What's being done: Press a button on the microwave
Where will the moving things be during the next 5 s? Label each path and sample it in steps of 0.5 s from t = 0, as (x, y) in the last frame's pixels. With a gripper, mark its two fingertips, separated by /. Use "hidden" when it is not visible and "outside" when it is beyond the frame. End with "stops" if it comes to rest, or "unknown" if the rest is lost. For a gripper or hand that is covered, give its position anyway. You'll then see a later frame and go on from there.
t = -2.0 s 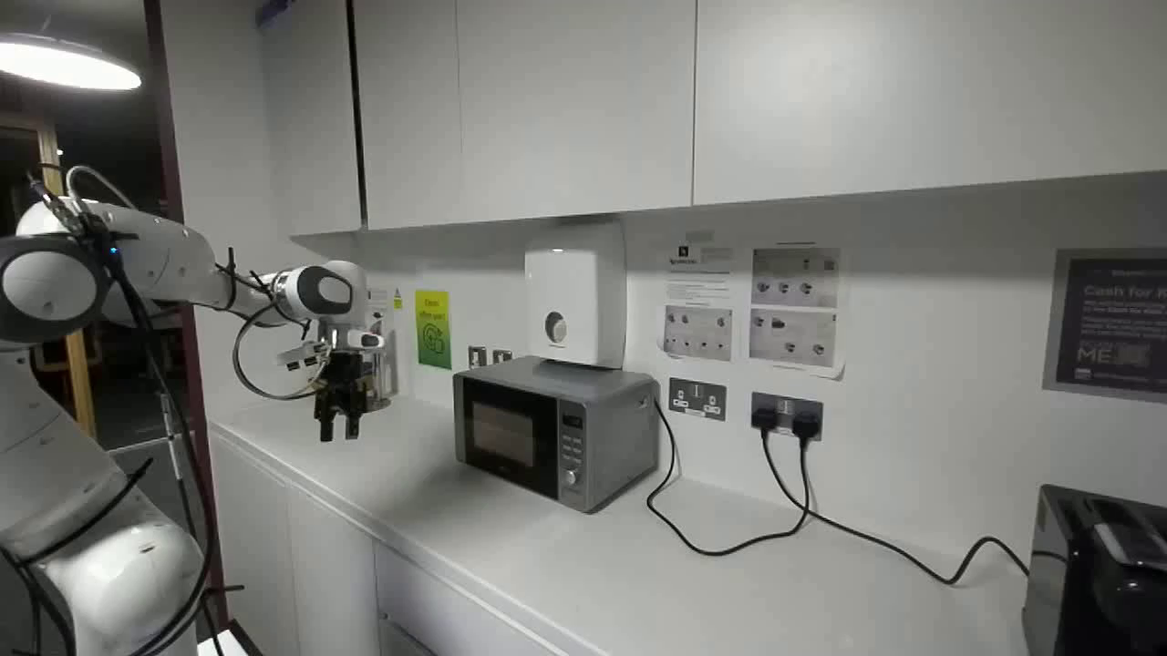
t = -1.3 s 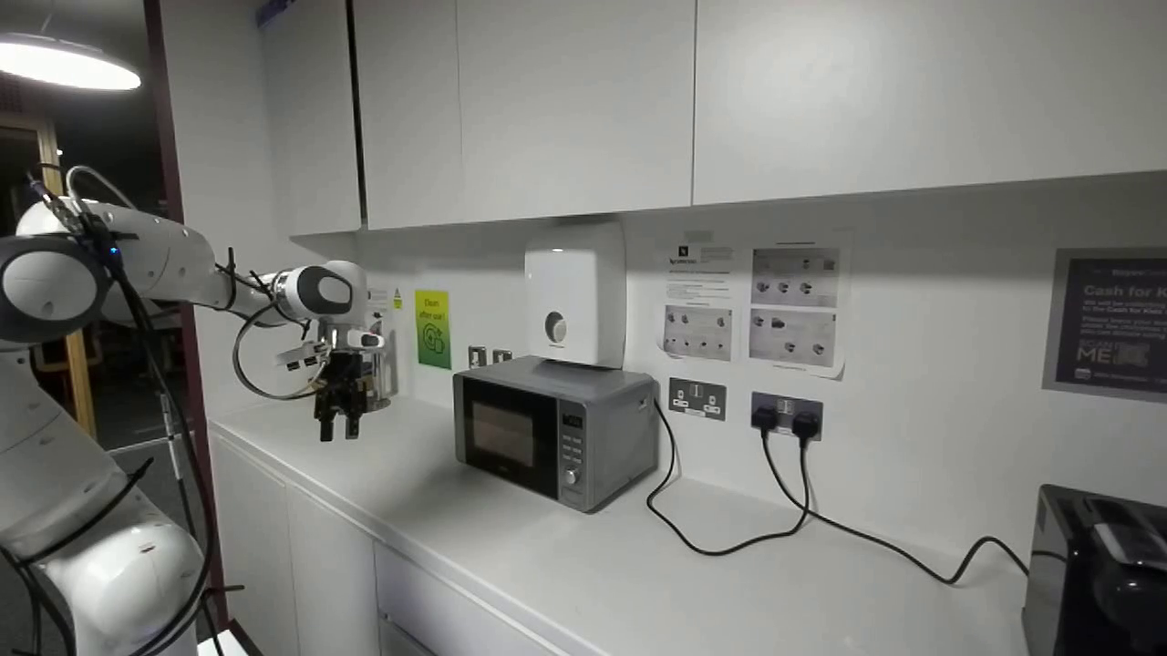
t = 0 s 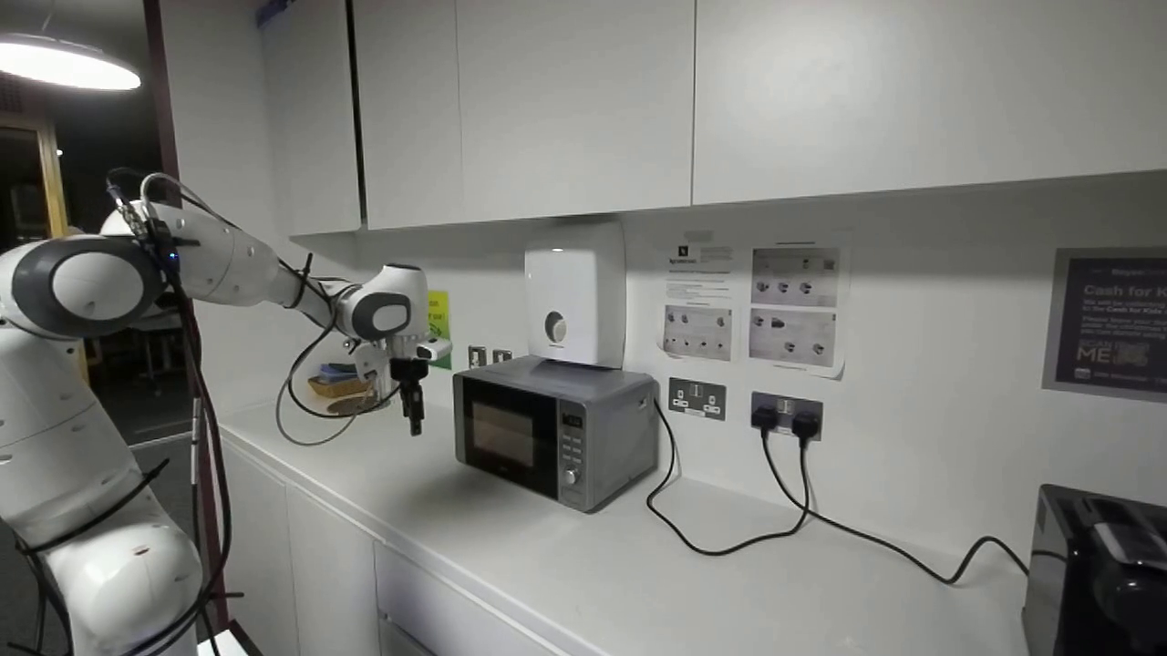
gripper: (419, 434)/(411, 416) (444, 431)/(445, 410) (469, 423)/(479, 400) (495, 427)/(512, 403) (508, 439)/(530, 415) (517, 443)/(538, 421) (524, 439)/(534, 429) (524, 438)/(533, 429) (524, 439)/(533, 429) (528, 451)/(528, 450) (531, 462)/(531, 462)

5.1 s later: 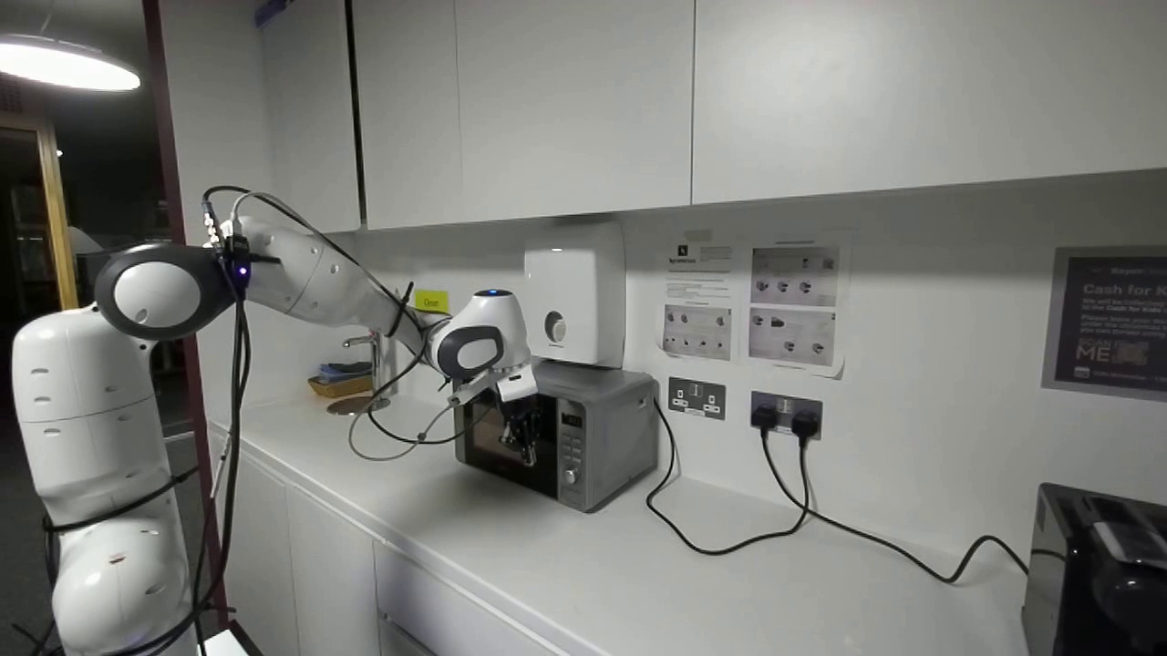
gripper: (531, 463)/(531, 463) (532, 463)/(533, 462) (544, 460)/(544, 459) (546, 464)/(546, 464) (546, 466)/(546, 466) (557, 471)/(558, 471) stops

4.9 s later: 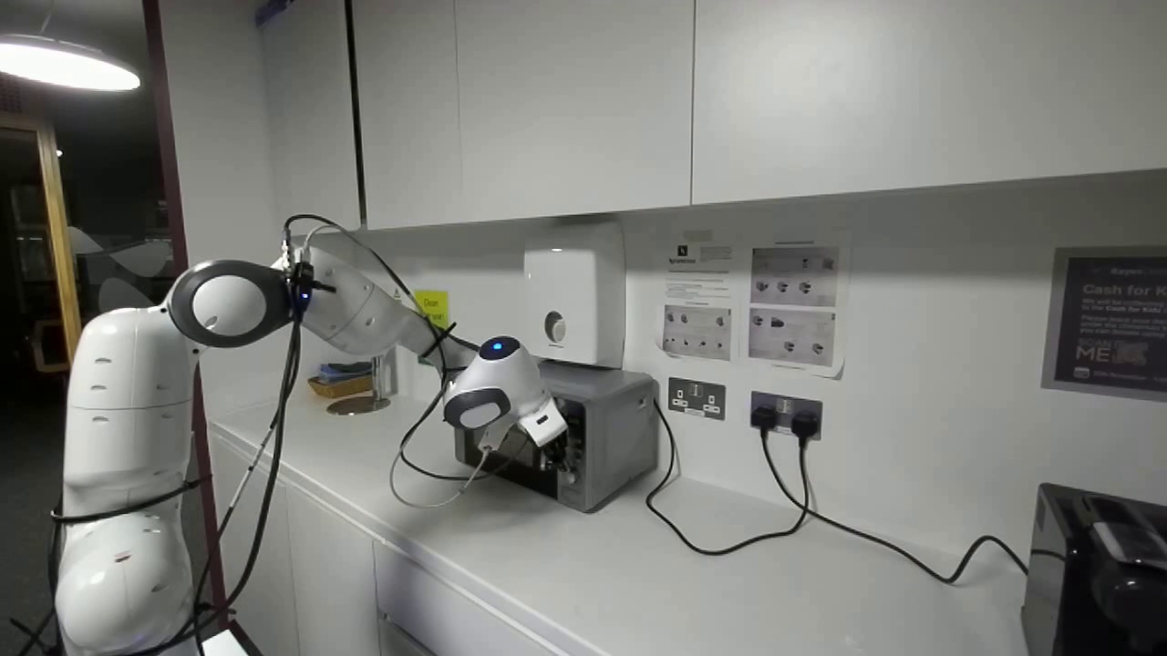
gripper: (566, 468)/(567, 468) (566, 469)/(566, 468) (560, 464)/(560, 464) (560, 460)/(560, 459) (560, 460)/(560, 459) (561, 460)/(561, 459) (561, 460)/(561, 459) (564, 461)/(564, 460) (571, 475)/(571, 474) (544, 475)/(544, 475) (515, 469)/(515, 469)

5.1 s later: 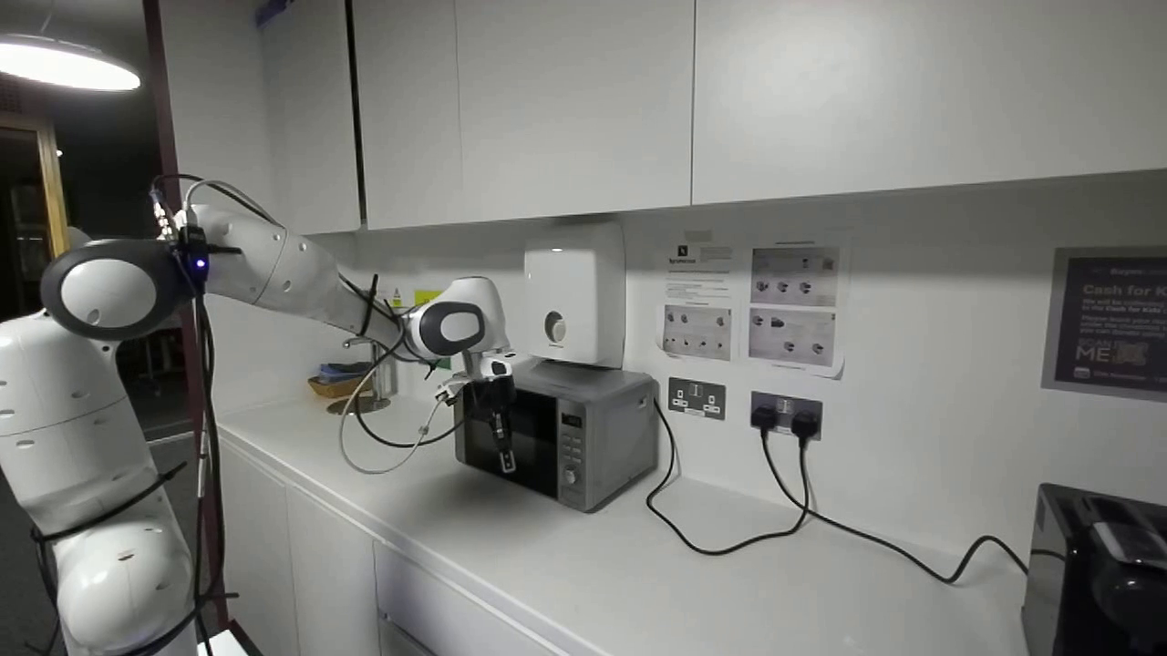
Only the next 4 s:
gripper: (512, 469)/(512, 469) (491, 473)/(491, 473) (455, 475)/(454, 475) (435, 462)/(435, 462) (437, 462)/(431, 456) (445, 464)/(424, 446) stops

